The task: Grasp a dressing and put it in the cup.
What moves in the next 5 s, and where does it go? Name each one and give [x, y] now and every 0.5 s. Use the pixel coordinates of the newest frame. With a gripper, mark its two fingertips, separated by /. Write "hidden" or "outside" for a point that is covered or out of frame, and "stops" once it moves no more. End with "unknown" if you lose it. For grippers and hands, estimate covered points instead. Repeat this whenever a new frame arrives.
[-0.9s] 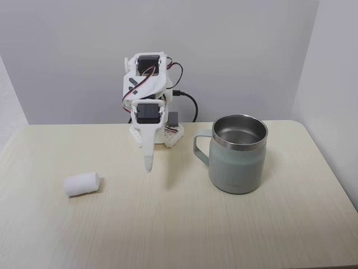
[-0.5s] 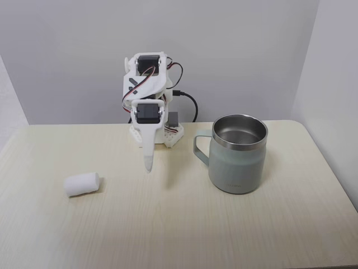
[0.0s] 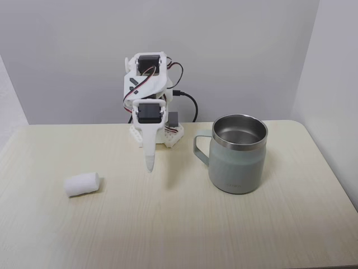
white gauze roll: [82, 184] [82, 184] [82, 184] [82, 184] [81, 181] [81, 178] [128, 157] [188, 131] [235, 111] hidden hidden
white robot gripper: [150, 171]/[150, 167] [124, 132]/[126, 128] [85, 124]/[88, 119] [65, 166]/[66, 158] [72, 175]/[73, 165] [80, 184]/[80, 171] [132, 163]/[127, 154] [197, 134]/[184, 130] [250, 111]/[230, 111] [259, 110]/[234, 111] [265, 104]/[238, 107]

